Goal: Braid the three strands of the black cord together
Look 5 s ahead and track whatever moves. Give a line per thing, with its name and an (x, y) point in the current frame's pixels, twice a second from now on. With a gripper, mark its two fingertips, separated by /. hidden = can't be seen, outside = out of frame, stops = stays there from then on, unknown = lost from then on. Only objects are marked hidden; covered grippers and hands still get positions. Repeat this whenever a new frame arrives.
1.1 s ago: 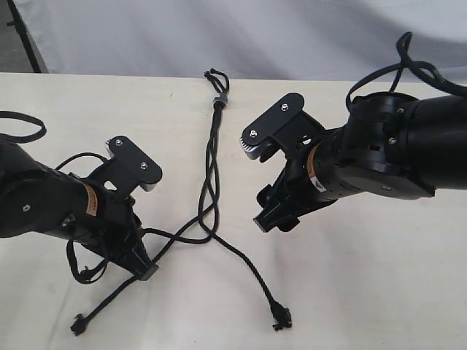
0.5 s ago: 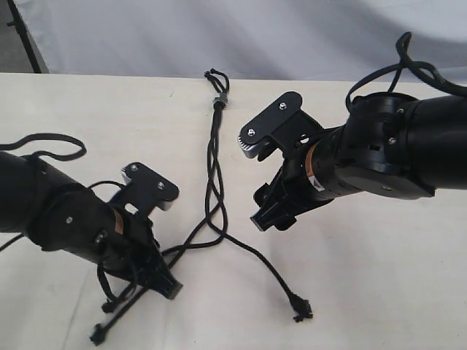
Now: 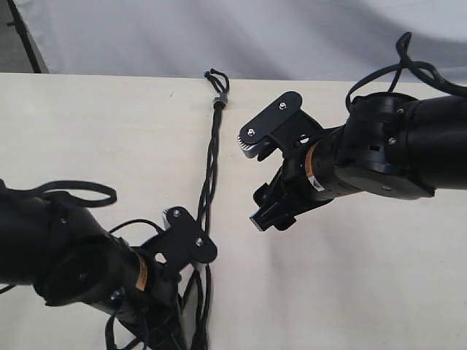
robot's left gripper: (179, 316)/(180, 318) (147, 283)/(148, 284) (136, 271)/(160, 294) (135, 240)/(161, 266) (106, 200)/(106, 200) (30, 152)/(30, 152) outside outside outside stops
robot's right gripper: (268, 207)/(310, 170) (268, 208)/(309, 172) (266, 218)/(306, 182) (260, 176)/(311, 147) (317, 74)/(321, 72) (321, 72)/(322, 71) stops

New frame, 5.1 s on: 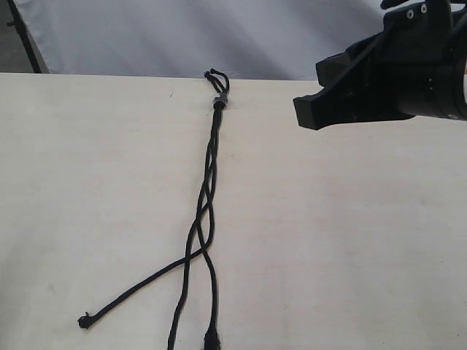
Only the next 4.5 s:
robot's right gripper: (321, 72)/(322, 72) (348, 82)/(349, 82) (385, 226)/(385, 225) (407, 253)/(408, 253) (430, 241)/(431, 241) outside outside stops

